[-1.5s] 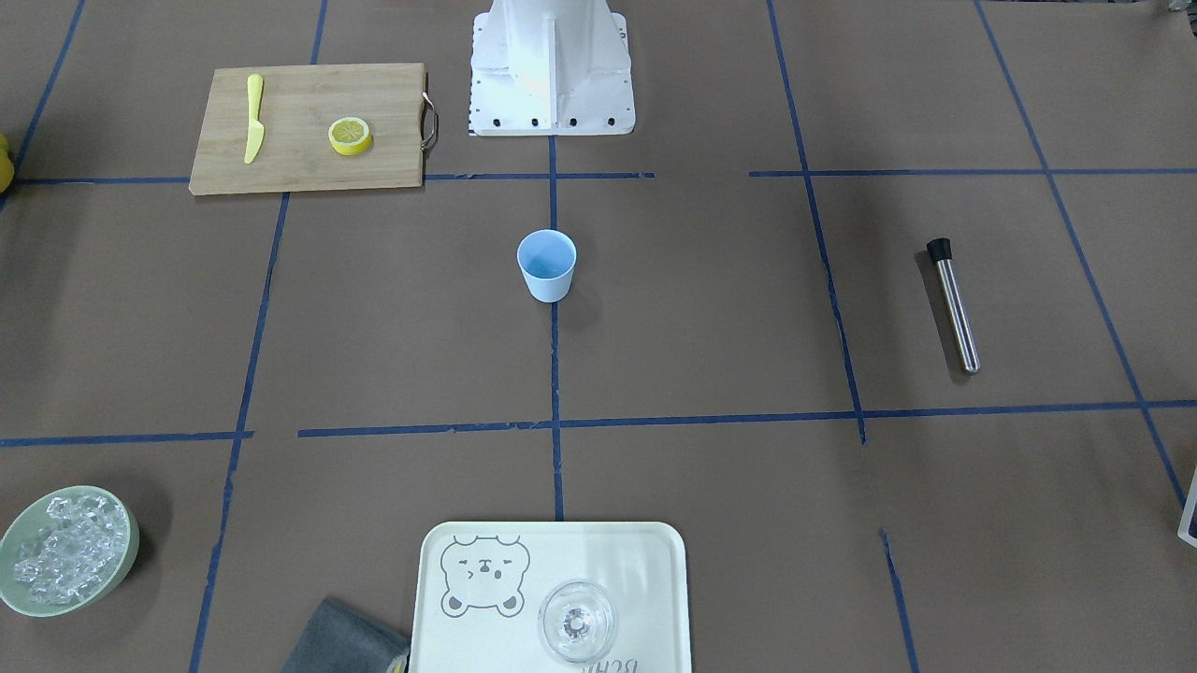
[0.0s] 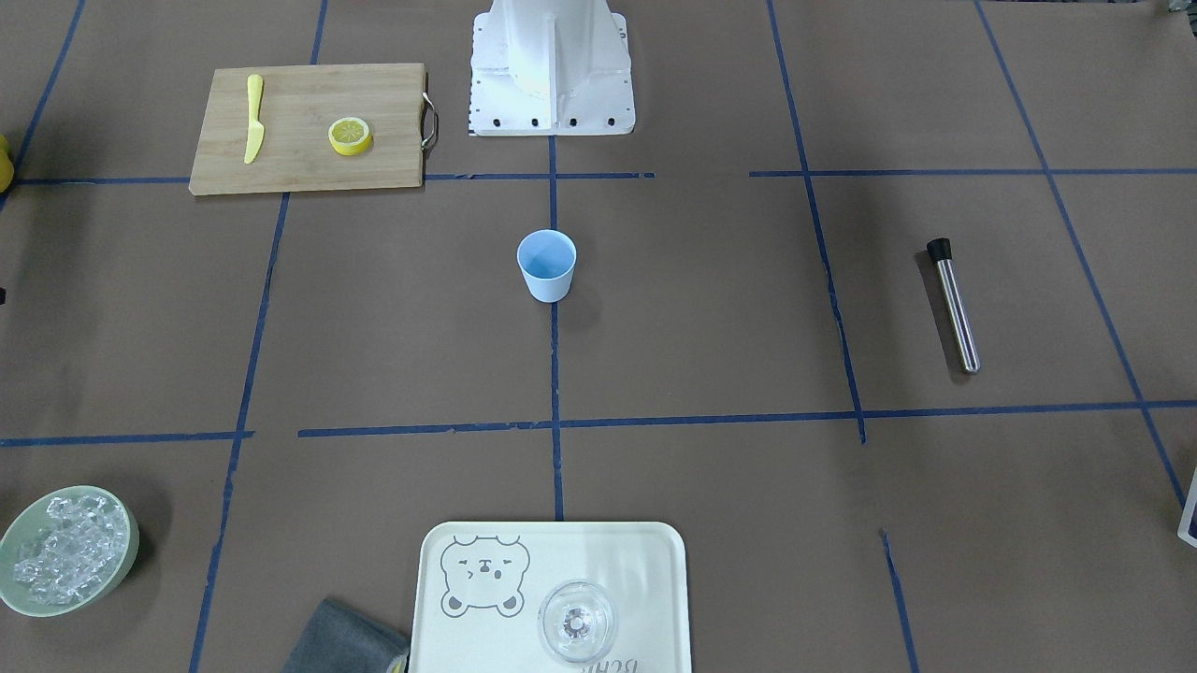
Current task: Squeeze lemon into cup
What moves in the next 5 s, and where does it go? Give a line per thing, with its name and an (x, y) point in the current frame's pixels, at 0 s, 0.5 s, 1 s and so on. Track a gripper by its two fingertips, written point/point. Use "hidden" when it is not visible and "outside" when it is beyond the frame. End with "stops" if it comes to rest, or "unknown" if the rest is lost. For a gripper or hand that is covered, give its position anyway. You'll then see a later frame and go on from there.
robot's right gripper: (1, 298)/outside (177, 250)/(115, 272) (309, 187)/(251, 198) (367, 128)/(308, 134) (380, 123)/(322, 126) (379, 131)/(322, 133) (376, 136)/(320, 137) (373, 139)/(323, 140) (368, 142)/(330, 143) stops

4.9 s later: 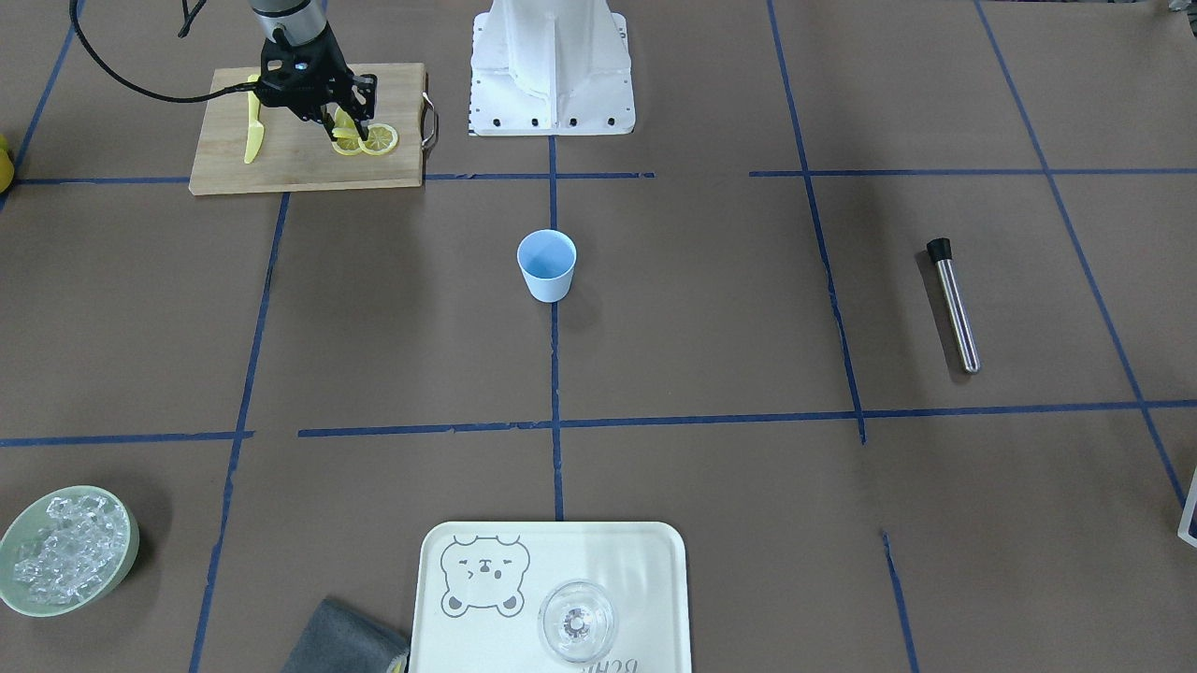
yellow lemon slice: (344, 127) (395, 148) (446, 169) (497, 190) (517, 206) (537, 222) (544, 232) (543, 241) (545, 260) stops
robot's left gripper: outside outside outside outside outside outside outside outside outside outside outside/(1152, 275)
robot's right gripper: (364, 137)/(338, 138) (372, 136)/(345, 137) (429, 154)/(400, 156) (518, 207)/(487, 205) (565, 239)/(533, 235) (567, 247)/(536, 243) (563, 251)/(528, 245) (562, 251)/(527, 246) (563, 253)/(521, 247) (563, 255)/(513, 247) (459, 253)/(393, 246)

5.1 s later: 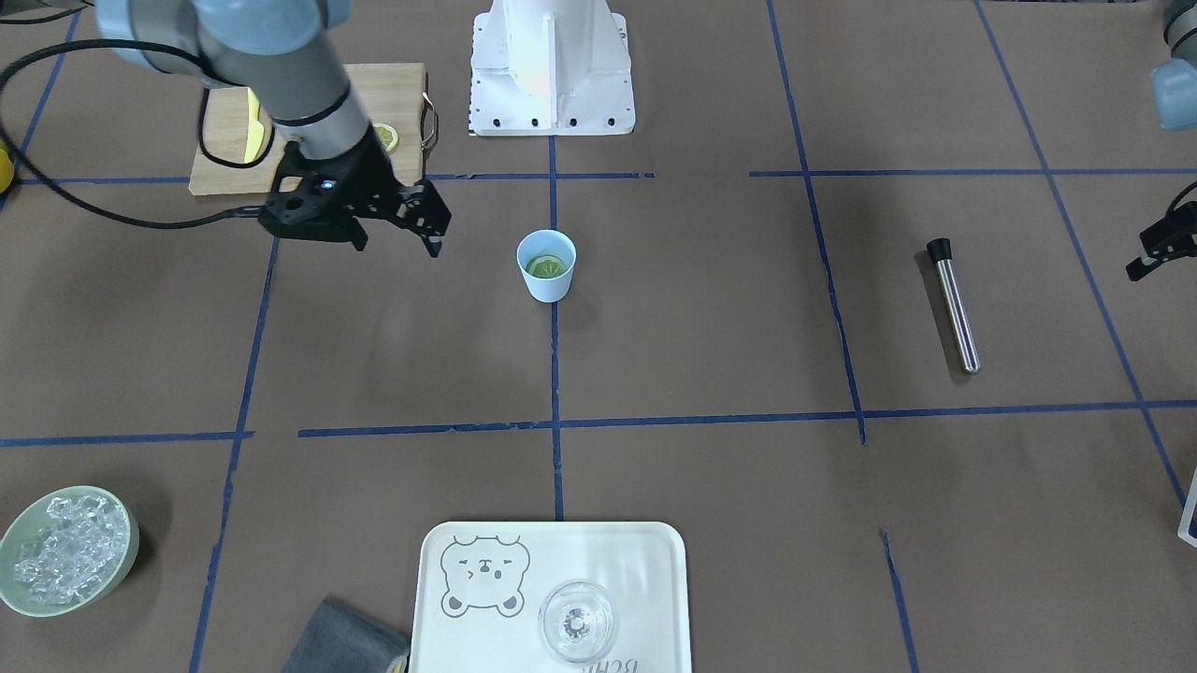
steel muddler with black tip: (954, 305) (954, 305) (954, 305) (954, 305) (954, 305) (952, 304) (940, 299) (868, 287) (741, 272) (615, 257) (588, 253)
robot's left gripper: outside/(1131, 278) (1069, 297)/(1010, 291) (1028, 324)/(967, 320) (1012, 341)/(953, 337) (994, 347)/(941, 344) (973, 348)/(954, 347) (953, 344)/(934, 341) (846, 331)/(825, 323) (687, 310)/(666, 297) (614, 289)/(590, 272) (583, 250)/(558, 237)
robot's right gripper: (434, 253)/(367, 247) (286, 265)/(212, 266) (259, 276)/(185, 278) (261, 272)/(187, 274) (263, 271)/(189, 274) (265, 271)/(192, 274) (270, 268)/(197, 272) (265, 269)/(192, 274) (245, 278)/(171, 281) (238, 279)/(164, 280) (236, 276)/(163, 276)

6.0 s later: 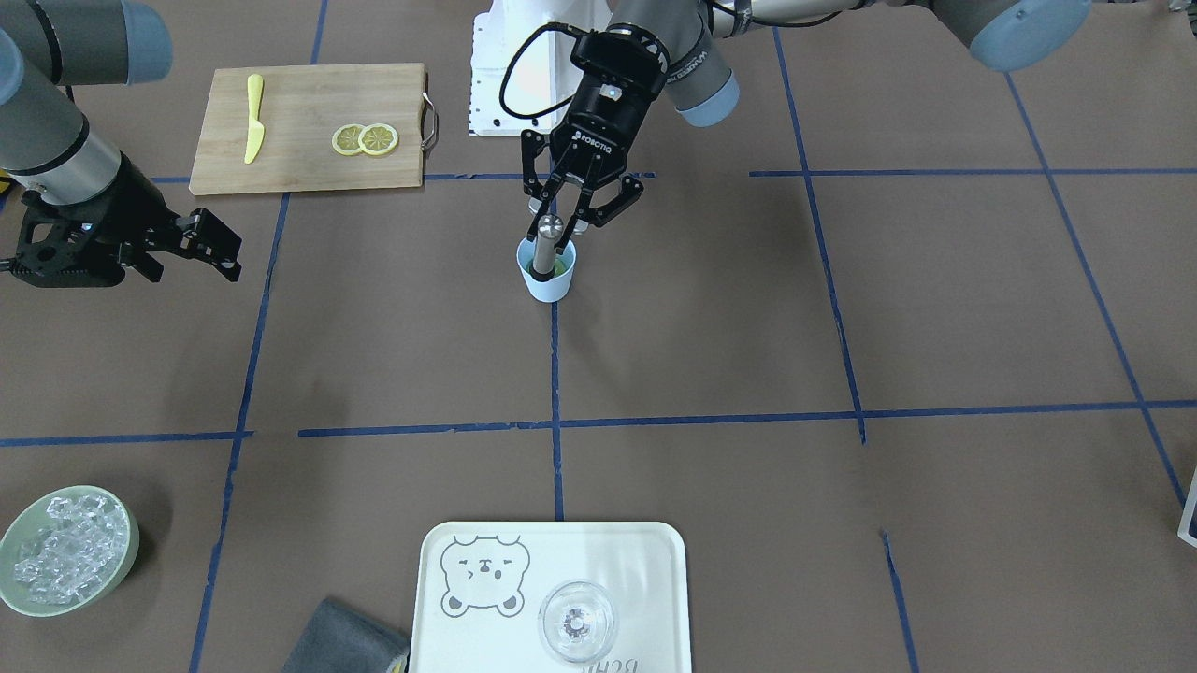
steel muddler with black tip: (546, 247) (544, 241) (542, 236) (541, 235) (542, 237) (561, 245) (590, 258) (620, 271) (698, 281) (810, 289) (922, 296)
robot's left gripper: (557, 257)/(533, 246) (548, 232)/(525, 220) (544, 233)/(523, 221) (546, 240)/(525, 229) (547, 242)/(526, 231) (539, 217)/(517, 205) (548, 221)/(524, 209) (631, 281)/(607, 270) (766, 338)/(742, 329) (907, 359)/(884, 349) (978, 342)/(956, 340)

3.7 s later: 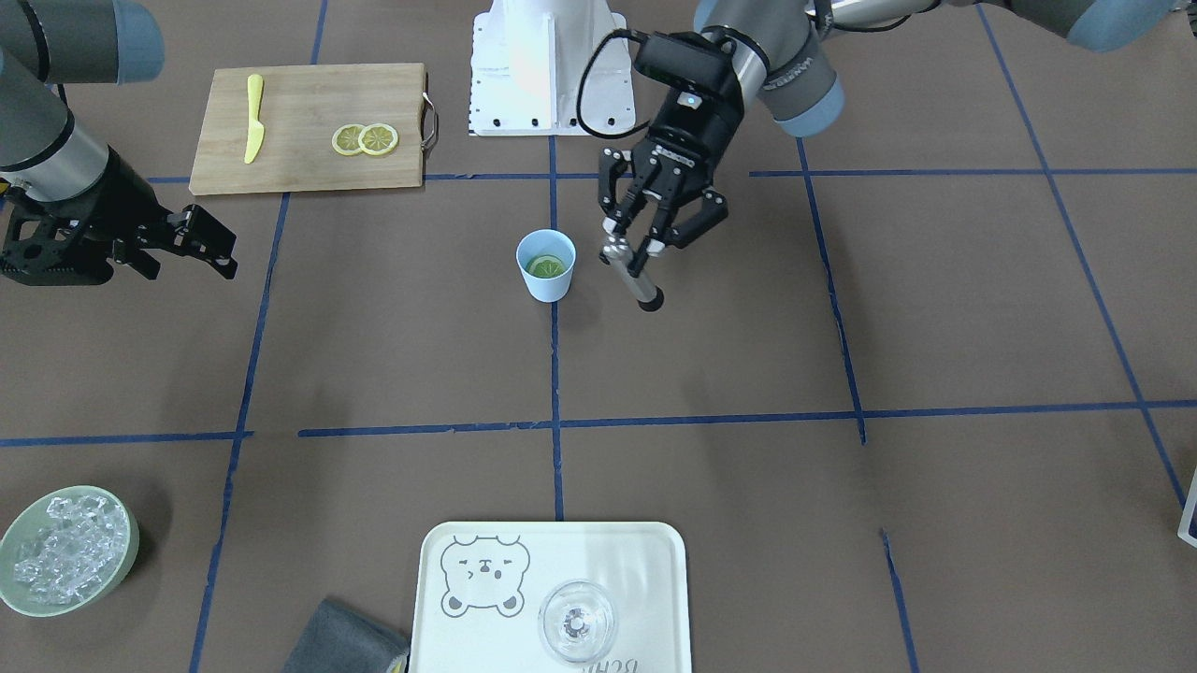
steel muddler with black tip: (632, 277) (744, 284) (855, 292) (967, 299) (970, 302) (971, 305) (973, 308) (964, 307) (956, 305) stops
robot's left gripper: (689, 308)/(665, 297) (824, 357)/(800, 347) (947, 349)/(924, 342) (991, 346)/(970, 345) (1003, 354)/(982, 355) (1003, 354)/(982, 356) (993, 352)/(974, 353) (991, 352)/(971, 353) (974, 347)/(954, 347) (974, 346)/(951, 347) (993, 338)/(934, 337)

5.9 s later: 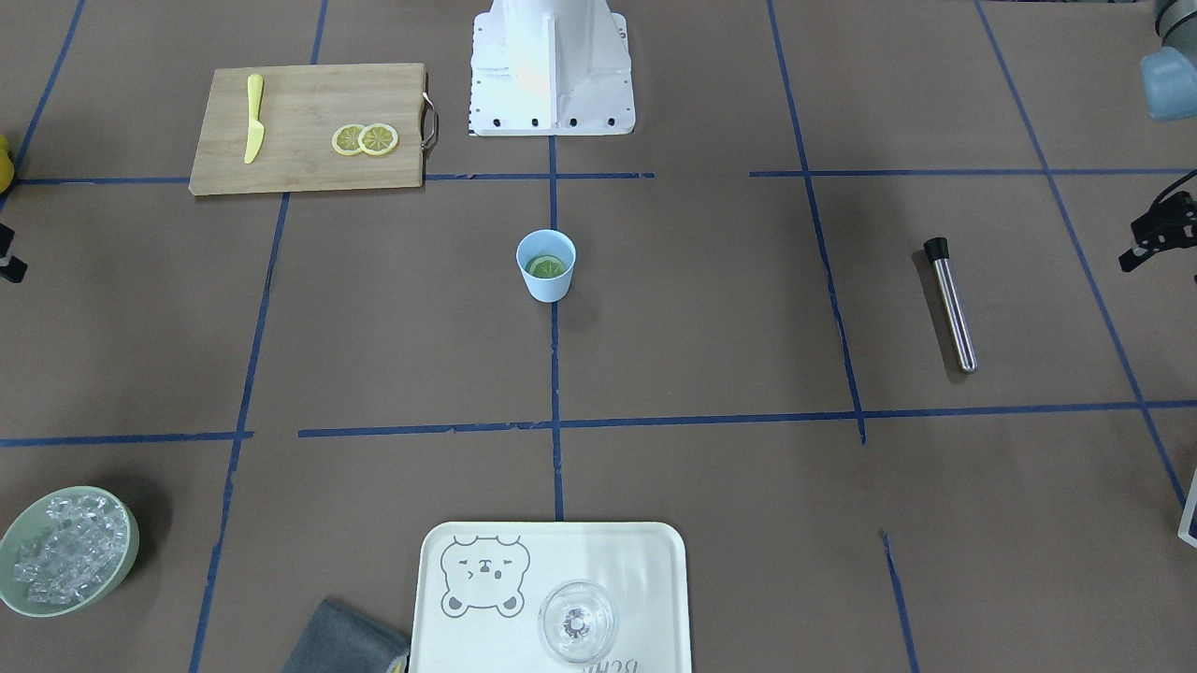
robot's left gripper: outside/(1130, 270) outside outside outside outside outside outside outside stops
robot's right gripper: (28, 275)/outside outside outside outside outside outside outside outside outside outside outside

